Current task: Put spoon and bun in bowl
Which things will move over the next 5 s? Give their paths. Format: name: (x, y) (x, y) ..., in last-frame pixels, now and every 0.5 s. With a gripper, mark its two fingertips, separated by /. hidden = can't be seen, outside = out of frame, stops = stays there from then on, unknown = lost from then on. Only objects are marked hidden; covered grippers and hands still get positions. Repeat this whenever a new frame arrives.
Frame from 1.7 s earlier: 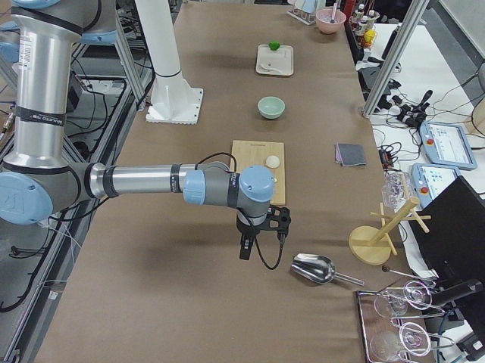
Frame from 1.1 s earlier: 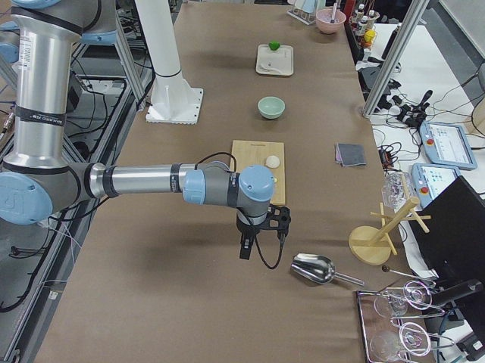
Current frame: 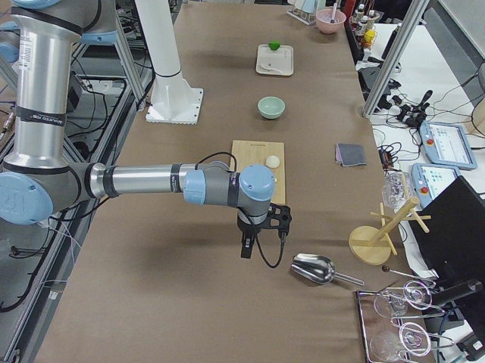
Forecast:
robot's left gripper: outside outside outside outside outside outside/(275, 1) (283, 21)/(276, 24) (280, 47)/(273, 52) (279, 60)/(274, 64) (279, 64)/(273, 69) (278, 67)/(273, 71)
robot's right gripper: (250, 227)/(246, 253) (250, 227)/(247, 253) (251, 226)/(247, 252) (250, 227)/(247, 252) (252, 219)/(249, 245) (255, 202)/(255, 227) (257, 194)/(258, 218) (262, 191)/(263, 216) stops

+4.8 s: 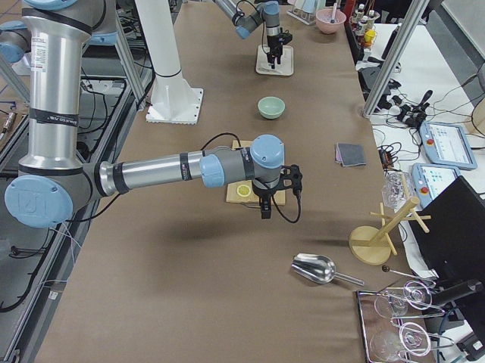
white bun: hidden hidden hidden hidden hidden hidden hidden (273, 161) (274, 160) (275, 159) (277, 151)
white spoon: (271, 69) (271, 69) (271, 69) (273, 66) (275, 63) (277, 60) (281, 68) (284, 76) (285, 78) (286, 81) (282, 88)
robot's left gripper: (278, 66)/(273, 70) (277, 69)/(272, 73) (276, 71)/(273, 74) (273, 71)/(272, 72) (272, 61)/(271, 62) (280, 63)/(279, 63) (285, 73)/(285, 74) (290, 80)/(290, 80) (291, 84)/(292, 84) (291, 84)/(292, 84) (286, 88)/(287, 89)
robot's right gripper: (262, 190)/(265, 214) (262, 188)/(265, 212) (262, 188)/(265, 211) (262, 187)/(265, 211) (261, 185)/(264, 209) (261, 170)/(266, 192) (270, 146)/(273, 164) (273, 147)/(274, 162) (272, 154)/(274, 168) (276, 158)/(276, 163) (280, 153)/(280, 157)

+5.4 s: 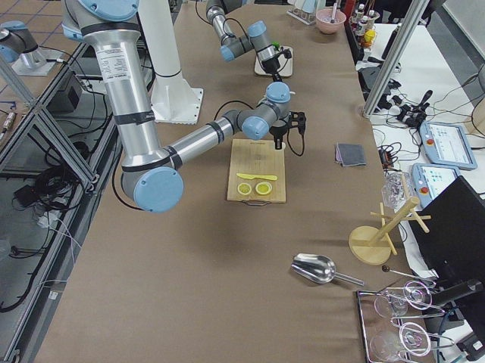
white bun: (279, 145) (275, 141) (274, 138) (270, 120) (266, 96) (265, 94) (270, 98) (272, 104) hidden hidden hidden
white spoon: (279, 93) (278, 98) hidden hidden (277, 110) (277, 110) (277, 110) (277, 110) hidden hidden hidden
robot's left gripper: (284, 97)/(284, 97) (283, 101)/(284, 102) (284, 99)/(283, 102) (291, 71)/(289, 74) (299, 26)/(294, 28) outside/(298, 0) outside outside outside outside outside/(290, 0)
robot's right gripper: (278, 146)/(278, 149) (277, 141)/(277, 144) (276, 140)/(276, 142) (277, 119)/(277, 122) (269, 97)/(268, 99) (266, 95)/(266, 97) (274, 98)/(274, 100) (277, 92)/(276, 101) (280, 86)/(278, 100) (278, 105)/(281, 119) (290, 142)/(293, 157)

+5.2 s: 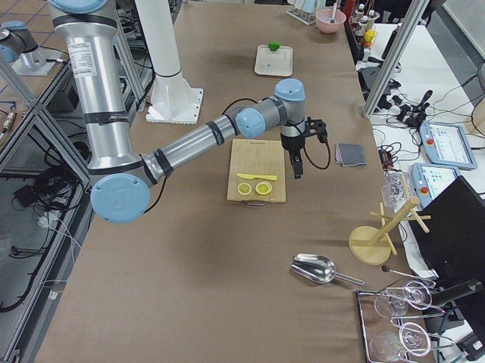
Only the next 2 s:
robot's right gripper: (292, 161)/(297, 178) (270, 208)/(276, 231) (252, 223)/(254, 250) (245, 228)/(245, 255) (244, 228)/(244, 255)

